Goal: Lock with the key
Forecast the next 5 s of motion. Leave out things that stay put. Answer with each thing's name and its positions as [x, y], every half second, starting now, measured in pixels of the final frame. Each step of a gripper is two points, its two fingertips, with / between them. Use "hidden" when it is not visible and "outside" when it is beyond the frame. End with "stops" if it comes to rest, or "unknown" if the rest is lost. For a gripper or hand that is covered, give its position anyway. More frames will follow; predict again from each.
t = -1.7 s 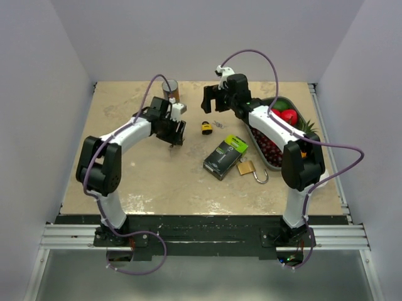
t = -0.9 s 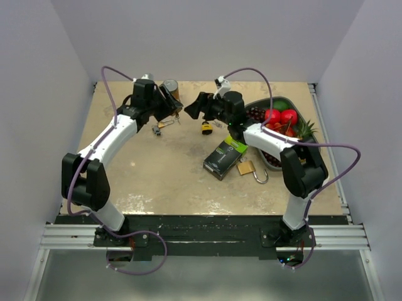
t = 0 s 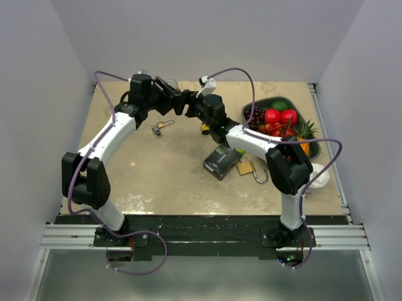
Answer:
large long-shackle brass padlock: hidden hidden hidden hidden [185, 100] [184, 107] [178, 118] [177, 119] [177, 119] [178, 120] [177, 124]
small silver keys on a ring: hidden hidden hidden hidden hidden [202, 116] [201, 124] [199, 125] [199, 125] [199, 126] [197, 129]
robot's left gripper: [175, 104]/[182, 93] [177, 101]/[183, 90] [179, 101]/[184, 89] [179, 102]/[183, 90] [157, 102]/[168, 89] [143, 117]/[156, 120] [158, 123]/[165, 134] [163, 122]/[167, 131] [165, 125]/[167, 132] [169, 130]/[169, 131] [167, 129]/[168, 129]
robot's right gripper: [173, 102]/[188, 101] [174, 97]/[186, 97] [176, 94]/[180, 94] [177, 96]/[180, 96] [191, 97]/[194, 97] [183, 111]/[184, 111] [184, 119]/[184, 118] [182, 119]/[182, 118] [182, 120]/[182, 119] [183, 119]/[183, 118] [185, 121]/[188, 115]

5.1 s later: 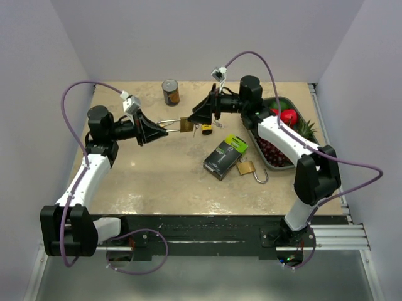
large long-shackle brass padlock: [177, 125] [178, 125] [180, 129] [181, 133] [181, 135] [181, 134] [180, 133] [181, 135] [179, 134] [177, 134] [176, 136]
small silver keys on a ring: [196, 129] [197, 127] hidden [202, 141] [202, 141] [202, 140] [200, 139] [204, 143] [198, 137] [195, 137] [194, 139]
robot's left gripper: [167, 130]/[168, 131] [167, 130]/[167, 131] [170, 134]/[170, 135] [172, 137]/[172, 138] [174, 137]/[174, 138] [175, 138]/[175, 139] [177, 137]/[177, 138] [179, 139]/[179, 140] [172, 137]/[172, 138] [167, 138]/[167, 139] [167, 139]/[167, 140]
robot's right gripper: [188, 119]/[192, 110] [191, 132]/[193, 115] [186, 135]/[186, 133] [188, 140]/[187, 137] [186, 140]/[186, 137] [184, 141]/[184, 138] [183, 140]/[183, 136] [181, 142]/[181, 139] [187, 145]/[183, 129] [196, 137]/[195, 128] [192, 139]/[192, 133]

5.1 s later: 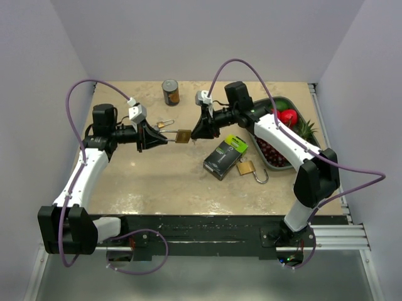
large long-shackle brass padlock: [176, 136] [169, 133] [157, 120] [155, 124] [155, 131] [157, 141] [165, 152] [167, 147] [175, 123] [169, 119] [165, 117]
small silver keys on a ring: [194, 139] [193, 141] [193, 142] [192, 149] [191, 157] [189, 159] stops
robot's left gripper: [167, 139]/[167, 140] [159, 134]/[159, 135] [147, 123]/[147, 124] [146, 127]/[147, 127] [147, 133]/[147, 134] [148, 144]/[148, 144] [156, 153]/[156, 154] [159, 151]/[159, 152] [145, 119]/[158, 127] [156, 118]/[171, 115] [160, 123]/[173, 118]
robot's right gripper: [192, 137]/[191, 135] [197, 138]/[197, 138] [195, 138]/[195, 138] [186, 153]/[186, 153] [187, 156]/[187, 155] [180, 153]/[186, 139] [176, 161]/[174, 142] [173, 157]/[172, 155] [178, 135]/[179, 133] [168, 133]/[170, 131] [165, 128]/[167, 127]

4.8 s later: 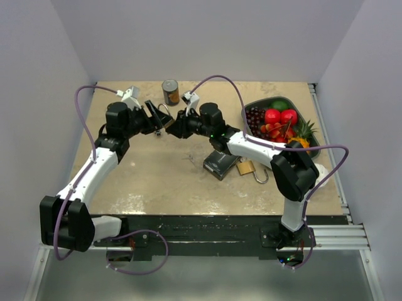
large long-shackle brass padlock: [166, 117] [163, 117] [161, 118] [164, 150] [170, 157] [173, 155] stops
robot's left gripper: [160, 122]/[171, 117] [162, 123]/[173, 119] [161, 125]/[171, 122] [160, 152]/[171, 150] [165, 159]/[177, 157] [168, 156]/[181, 155] [167, 157]/[179, 157] [163, 157]/[182, 156] [154, 126]/[175, 130] [152, 104]/[165, 114] [155, 111]/[165, 121]
robot's right gripper: [167, 129]/[169, 128] [163, 130]/[165, 128] [160, 134]/[171, 127] [191, 137]/[204, 126] [197, 137]/[211, 125] [199, 135]/[214, 124] [200, 134]/[215, 123] [200, 134]/[215, 123] [200, 128]/[215, 116] [204, 119]/[221, 108] [206, 125]/[221, 116]

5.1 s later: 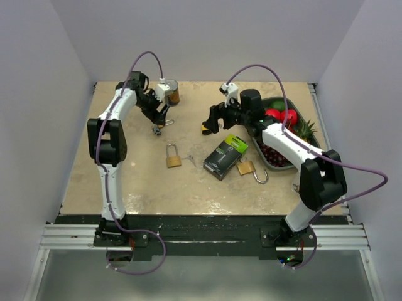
small brass padlock: [165, 124] [165, 124] [165, 124] [166, 127] [159, 104] [160, 104] [167, 106] [168, 106] [166, 103] [178, 97] [181, 108]
key with dark figurine keychain: [156, 130] [156, 130] [156, 130] [158, 136] [158, 121] [158, 117] [166, 119] [170, 122] [167, 117] [186, 112] [192, 120]
robot's left gripper: [155, 114]/[165, 124] [157, 121]/[165, 130] [159, 121]/[165, 129] [163, 125]/[165, 127] [153, 109]/[158, 109] [159, 110]/[163, 107] [162, 108]/[165, 104] [165, 110]/[167, 105] [164, 107]/[166, 102] [150, 112]/[158, 98] [158, 107]/[164, 121]
robot's right gripper: [205, 125]/[220, 116] [204, 126]/[218, 117] [205, 125]/[219, 116] [205, 125]/[219, 116] [200, 114]/[213, 107] [168, 112]/[182, 104] [164, 110]/[176, 106] [165, 109]/[169, 108] [167, 105]/[168, 105] [181, 98]/[182, 98] [185, 116]/[185, 115]

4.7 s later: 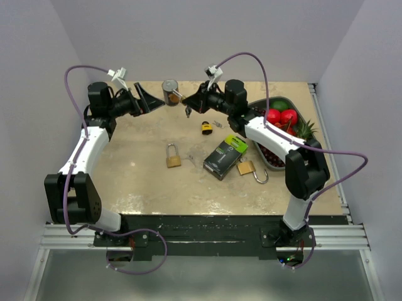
small brass padlock: [180, 97] [181, 114] [183, 130] [182, 133] stops
key with dark figurine keychain: [188, 111] [194, 125] [199, 138] [194, 140] [193, 140] [196, 140] [198, 141] [200, 142] [199, 141] [196, 139] [197, 144]
robot's left gripper: [152, 105]/[164, 102] [164, 118]/[167, 131] [175, 126]/[175, 135] [176, 129]/[177, 136] [177, 136]/[177, 136] [180, 136]/[180, 136] [182, 134]/[182, 135] [183, 135]/[183, 136] [179, 137]/[179, 138] stops
robot's right gripper: [183, 101]/[184, 100] [188, 120]/[188, 119] [190, 132]/[190, 131] [189, 133]/[189, 132] [187, 134]/[187, 133] [187, 136]/[187, 135] [187, 134]/[187, 133] [188, 135]/[188, 134] [190, 137]/[190, 136] [193, 145]/[192, 131] [194, 138]/[194, 134]

